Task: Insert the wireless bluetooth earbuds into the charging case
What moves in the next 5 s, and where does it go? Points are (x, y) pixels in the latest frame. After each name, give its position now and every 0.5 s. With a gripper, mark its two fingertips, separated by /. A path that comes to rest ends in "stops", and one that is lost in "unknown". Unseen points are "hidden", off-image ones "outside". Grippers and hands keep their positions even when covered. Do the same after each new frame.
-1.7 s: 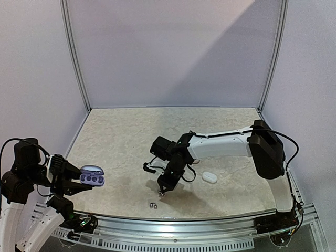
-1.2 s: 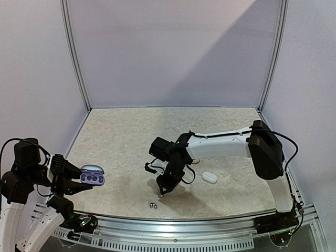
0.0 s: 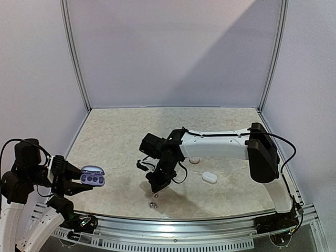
robot's right gripper: (154, 192)/(154, 192) (121, 157)/(121, 157) (92, 172)/(92, 171) (95, 176)/(94, 175) (97, 175)/(97, 174) (98, 175)/(98, 174) (99, 176)/(98, 175) (96, 177)/(96, 174) (97, 176)/(97, 172) (98, 176)/(97, 171) (98, 177)/(97, 168)

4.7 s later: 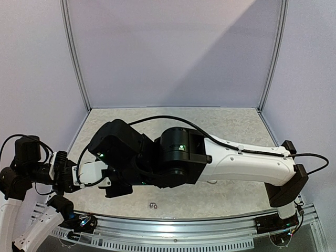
metallic purple earbud: (153, 205) (153, 205) (153, 205) (153, 205) (153, 205) (153, 205) (153, 208) (153, 211) (152, 213) hidden hidden
robot's left gripper: (93, 175)/(92, 183) (94, 174)/(92, 182) (93, 173)/(92, 182) (93, 170)/(92, 178) stops
robot's right gripper: (98, 177)/(97, 170) (97, 180)/(97, 168) (96, 184)/(96, 167) (104, 150)/(110, 132) (141, 166)/(146, 160) (153, 197)/(155, 194) (153, 206)/(156, 201) (151, 212)/(154, 207) (152, 213)/(155, 208) (149, 219)/(153, 205) (149, 219)/(149, 209)

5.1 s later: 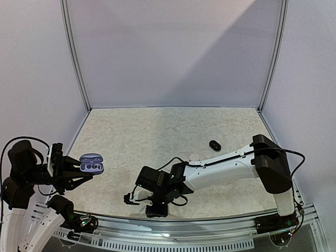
purple charging case: (92, 164) (92, 164) (92, 164) (92, 164) (92, 164) (92, 164) (92, 164) (92, 164) (93, 165) (95, 171) (95, 173)
metallic purple earbud: (97, 166) (97, 166) (97, 166) (97, 166) (97, 166) (98, 166) (98, 166) (98, 166) (98, 168) (101, 174) (100, 176)
metallic purple earbud: hidden hidden hidden (165, 182) (166, 182) (165, 182) (163, 184) (161, 187) (150, 176) (113, 143) hidden
robot's left gripper: (92, 168)/(92, 175) (92, 168)/(92, 175) (92, 168)/(92, 175) (92, 168)/(92, 175) (92, 168)/(92, 175) (92, 168)/(92, 175) (92, 168)/(92, 175) (92, 168)/(92, 175) (92, 168)/(92, 176) (95, 174)/(95, 181) (95, 175)/(95, 182)
robot's right gripper: (149, 217)/(149, 209) (153, 199)/(155, 194) (160, 185)/(166, 177) (160, 176)/(166, 170) (164, 175)/(168, 171) (165, 182)/(168, 178) (163, 185)/(165, 182) (161, 186)/(162, 186) (156, 178)/(156, 178) (105, 142)/(105, 141) (93, 172)/(93, 172)

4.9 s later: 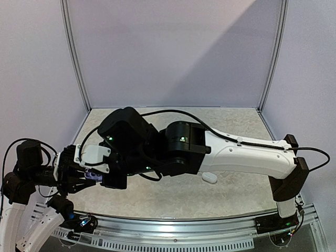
robot's right gripper: (91, 169)/(91, 169) (93, 174)/(93, 173) (92, 174)/(92, 173) (93, 177)/(94, 169) (87, 178)/(88, 168) (88, 173)/(88, 169) (88, 176)/(89, 171) (85, 164)/(86, 155) (93, 153)/(95, 147) (91, 179)/(92, 163) (96, 181)/(100, 162)

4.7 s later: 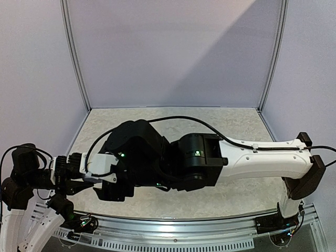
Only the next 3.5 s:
purple charging case: (92, 177) (92, 177) (92, 177) (92, 177) (104, 174) (165, 158) (172, 166) (173, 167)
robot's left gripper: (93, 175)/(93, 184) (93, 176)/(93, 184) (93, 176)/(93, 184) (93, 176)/(93, 184) (93, 170)/(93, 186) (88, 153)/(94, 181) (88, 152)/(95, 180) (87, 150)/(95, 176)
robot's right gripper: (95, 187)/(100, 155) (95, 185)/(98, 167) (95, 180)/(96, 173) (95, 184)/(97, 172) (98, 181)/(99, 173) (167, 166)/(171, 165) (168, 171)/(176, 171) (164, 143)/(182, 141)

